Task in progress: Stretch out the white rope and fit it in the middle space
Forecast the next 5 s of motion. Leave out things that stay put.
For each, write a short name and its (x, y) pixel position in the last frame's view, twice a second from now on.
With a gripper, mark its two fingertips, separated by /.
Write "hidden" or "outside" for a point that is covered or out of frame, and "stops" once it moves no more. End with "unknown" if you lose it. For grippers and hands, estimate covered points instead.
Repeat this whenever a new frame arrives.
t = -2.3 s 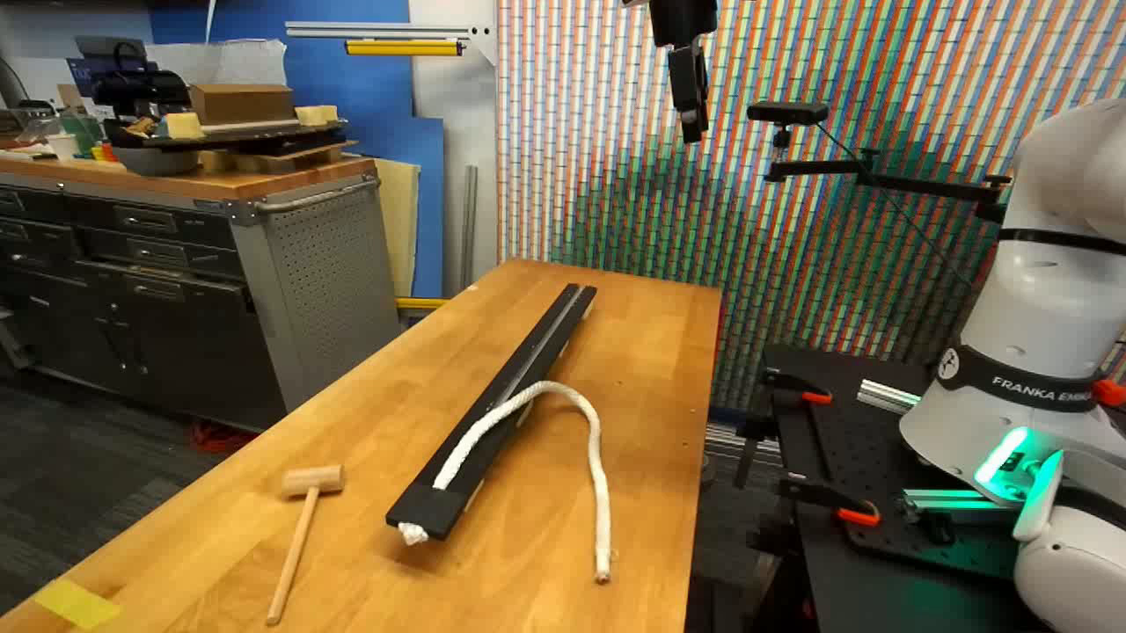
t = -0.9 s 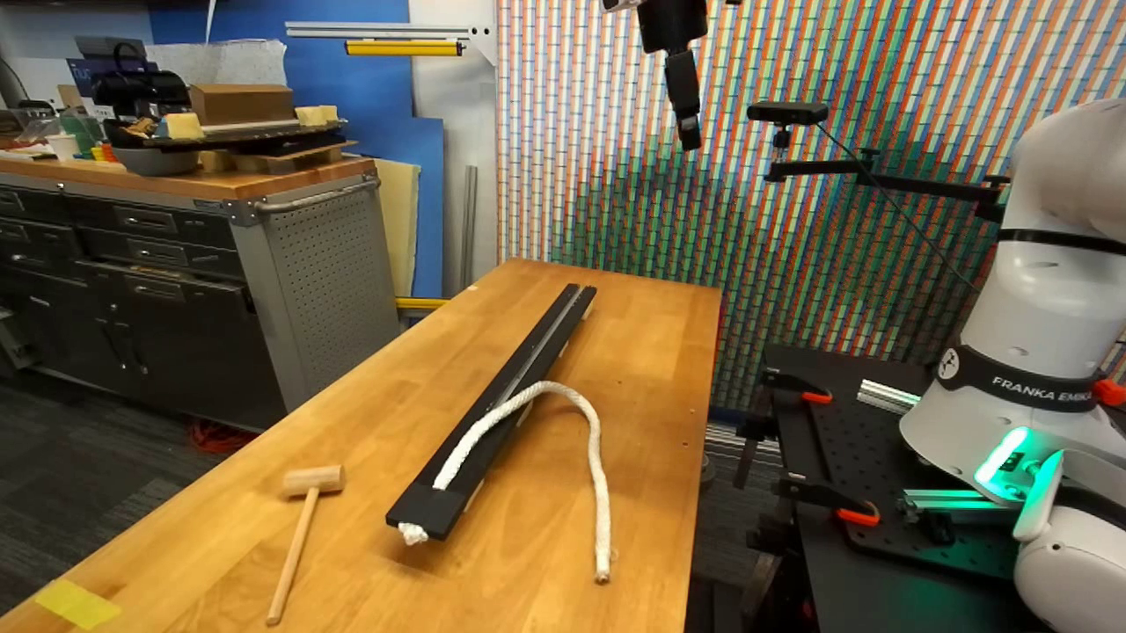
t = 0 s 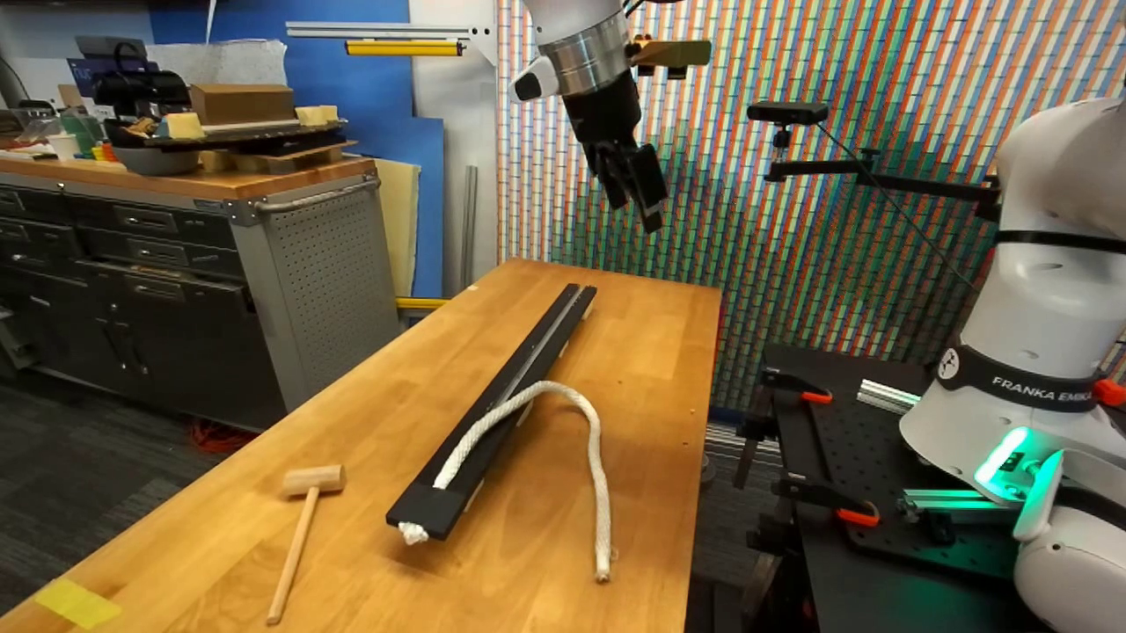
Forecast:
gripper: (620, 208)/(652, 230) (620, 210)/(652, 232) (592, 226)/(633, 248) (522, 316)/(581, 342) (501, 417)/(581, 433) (522, 473)/(605, 472) (553, 504)/(635, 503) (571, 536)/(652, 536) (579, 546)/(657, 551) (580, 551)/(644, 560) (594, 556)/(615, 560)

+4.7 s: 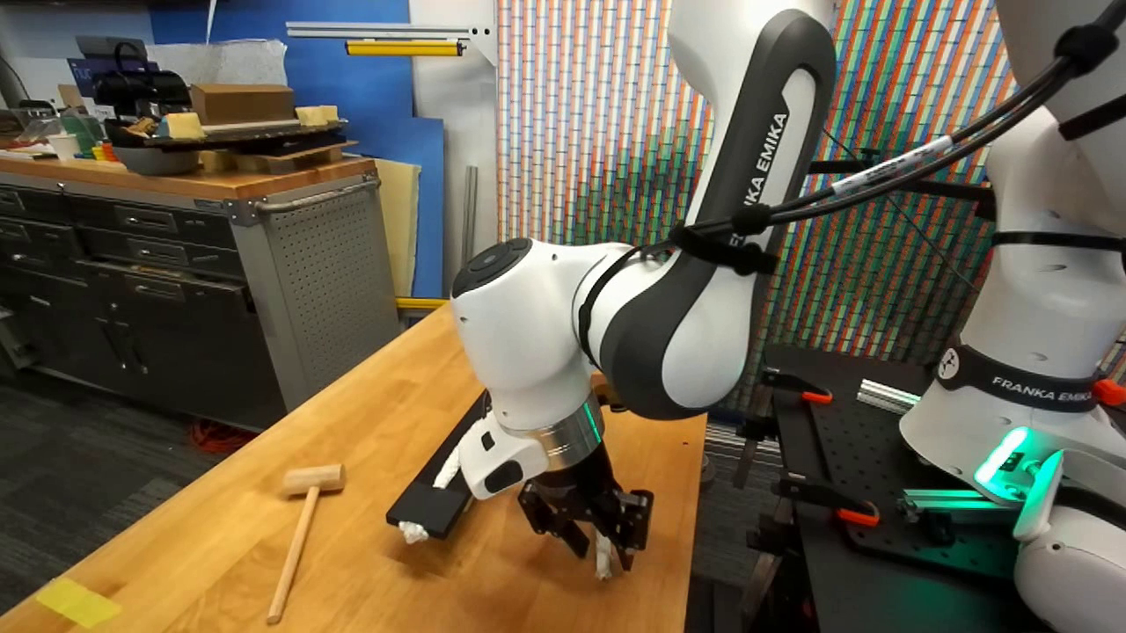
white rope: (533, 447) (533, 447) (530, 436) (523, 423) (518, 410) (523, 396) (525, 388) (527, 383) stops
gripper: (584, 553)/(628, 561) (599, 558)/(611, 560) (605, 509)/(617, 509) (606, 404)/(617, 402) (614, 347)/(624, 345) (609, 295)/(618, 296) (596, 258)/(602, 261) (580, 245)/(583, 249) (584, 240)/(584, 244) (600, 239)/(597, 243) (601, 233)/(597, 237)

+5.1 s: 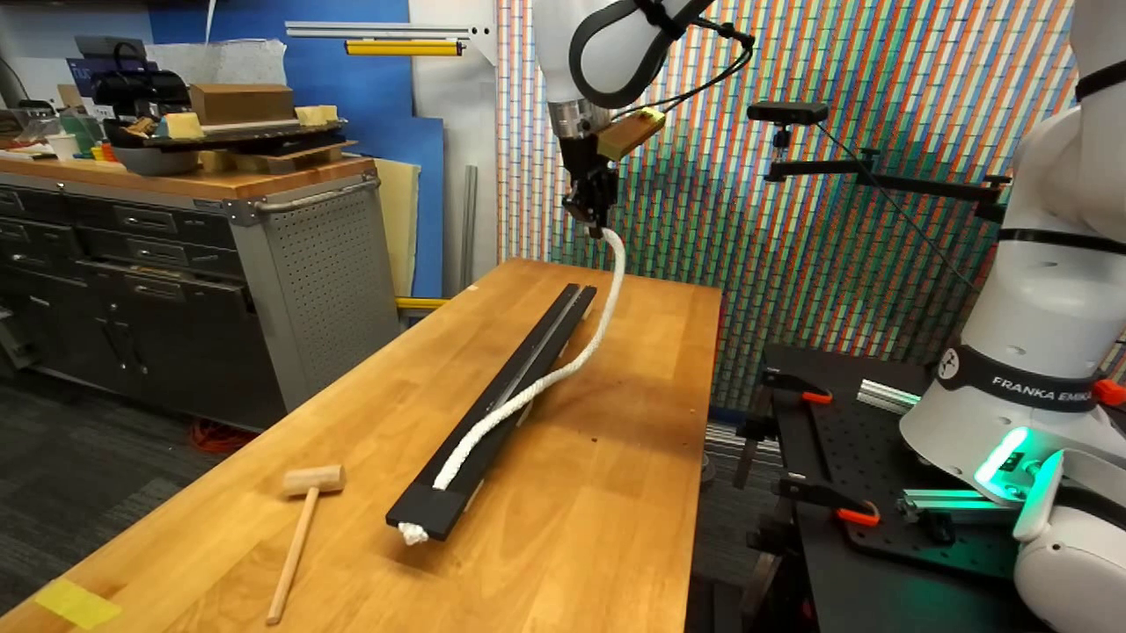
white rope: (530, 380) (531, 385) (528, 385) (522, 386) (517, 387) (511, 389) (506, 391) stops
gripper: (601, 233)/(597, 237) (597, 249)/(593, 253) (604, 250)/(598, 252) (600, 241)/(594, 243) (586, 256)/(579, 258) (591, 267)/(584, 269) (588, 257)/(582, 259) (584, 264)/(578, 265) (590, 279)/(584, 280) (591, 282)/(585, 283) (581, 286)/(575, 287)

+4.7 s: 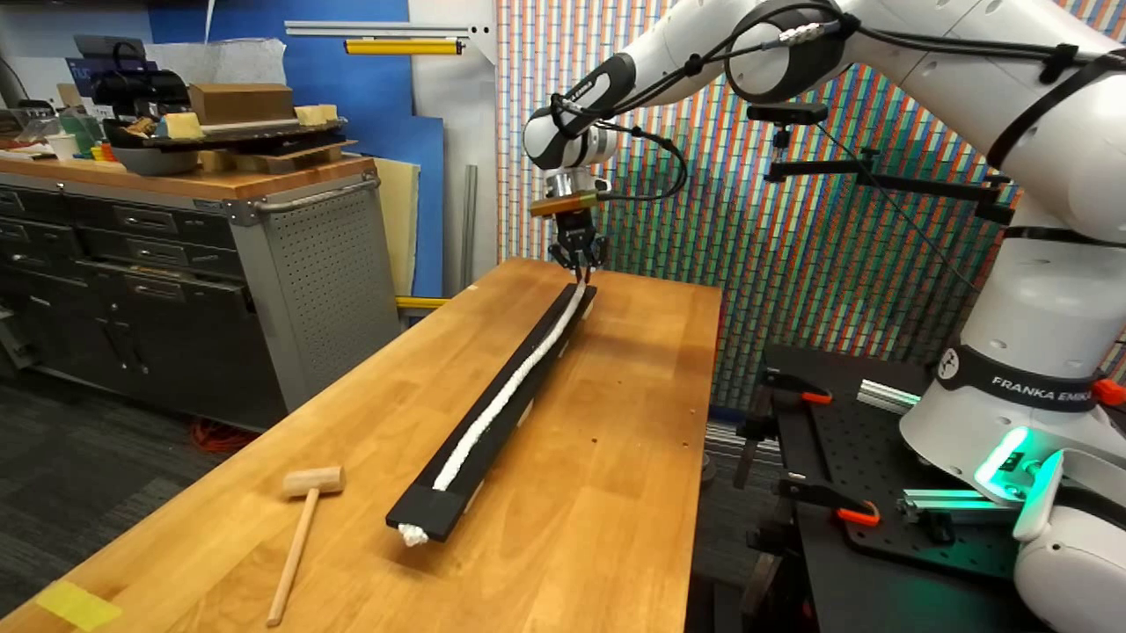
gripper: (588, 285)/(582, 285) (579, 288)/(573, 289) (582, 287)/(576, 288) (583, 286)/(577, 287) (582, 285)/(577, 286) (584, 288)/(579, 289) (586, 289)/(580, 290) (582, 287)/(576, 288) (588, 284)/(570, 285) (590, 279)/(555, 280) (587, 260)/(549, 266)

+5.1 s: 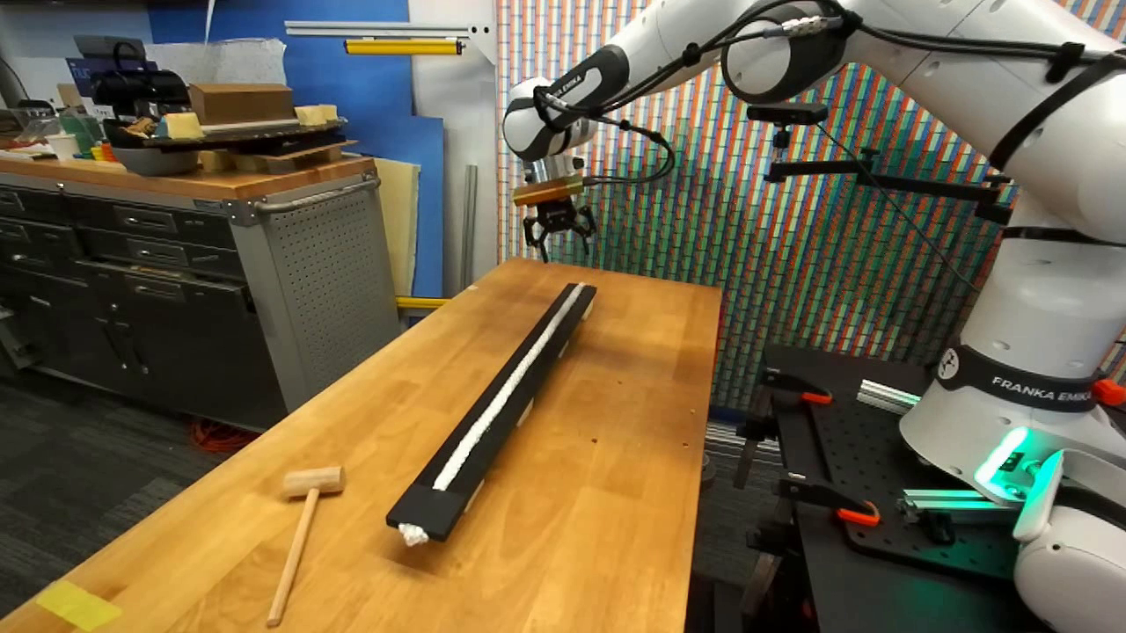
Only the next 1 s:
gripper: (586, 254)/(549, 262) (581, 210)/(543, 222) (582, 203)/(546, 218)

